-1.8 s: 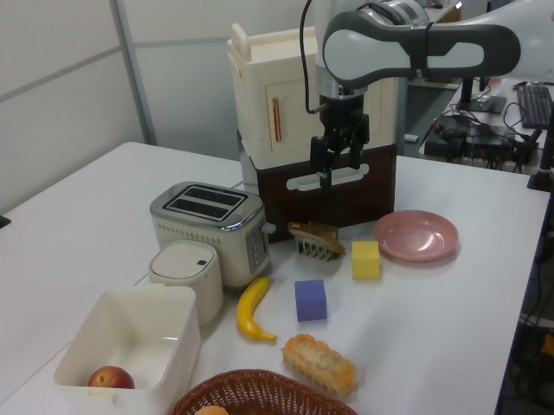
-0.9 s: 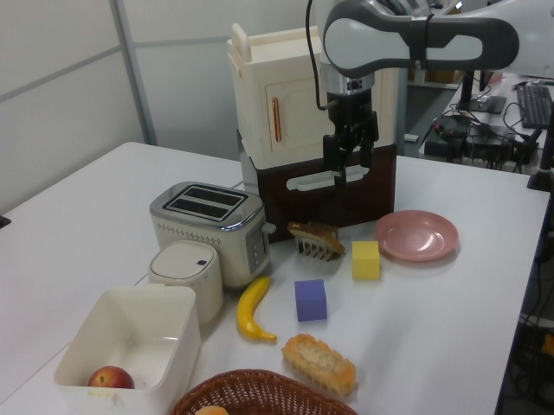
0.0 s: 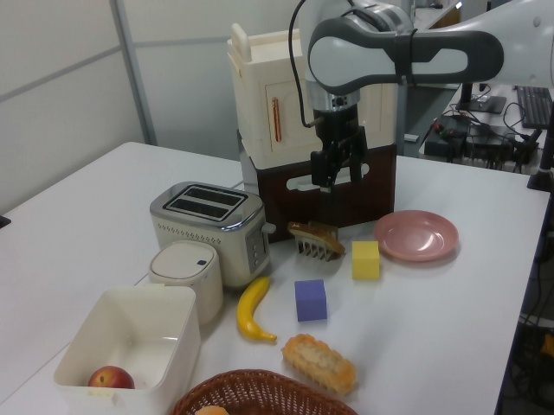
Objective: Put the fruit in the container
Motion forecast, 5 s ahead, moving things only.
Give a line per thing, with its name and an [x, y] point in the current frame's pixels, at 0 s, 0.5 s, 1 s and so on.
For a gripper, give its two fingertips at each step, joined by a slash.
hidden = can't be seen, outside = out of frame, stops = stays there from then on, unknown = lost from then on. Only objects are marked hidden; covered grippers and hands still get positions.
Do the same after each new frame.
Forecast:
gripper: [356, 182]/[332, 202] [338, 185]/[310, 204] [309, 217]/[274, 232] [295, 248]/[252, 253] [274, 270]/[231, 271] [275, 272]/[233, 274] [272, 277]/[230, 280] [269, 284]/[231, 287] [268, 287]/[232, 291] [269, 295]/[233, 300] [268, 297]/[236, 302]

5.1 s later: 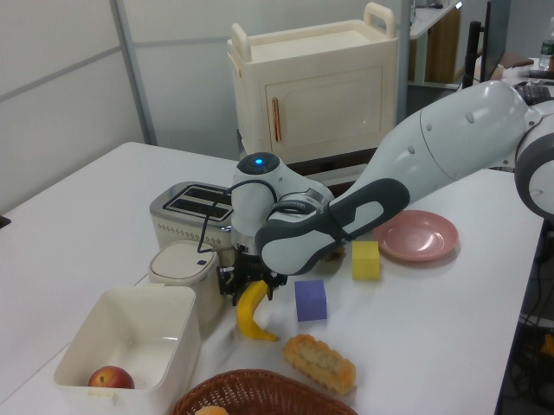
yellow banana: [250, 310] [258, 311] [263, 312] [263, 310] [257, 294] [248, 295] [227, 264] [187, 280] [153, 306] [149, 321] [149, 334]
gripper: [268, 297]/[236, 302] [271, 303]/[239, 309] [273, 307]/[241, 314] [267, 309]/[248, 314] [260, 297]/[243, 300] [248, 298]/[229, 303] [227, 267]/[207, 271] [187, 264]/[165, 266] [147, 297]/[124, 300] [142, 313]/[121, 317] [144, 314]/[123, 319]

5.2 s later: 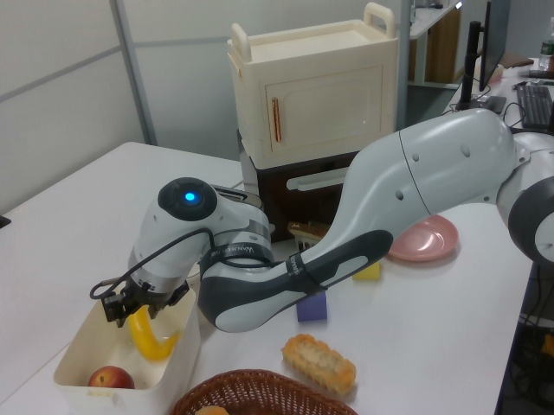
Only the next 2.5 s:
yellow banana: [148, 339] [140, 361] [138, 367] stops
gripper: [149, 313]/[120, 321] [159, 301]/[110, 314] [211, 253]/[166, 274] [309, 187]/[275, 216] [351, 169]/[320, 190] [356, 169]/[325, 189]

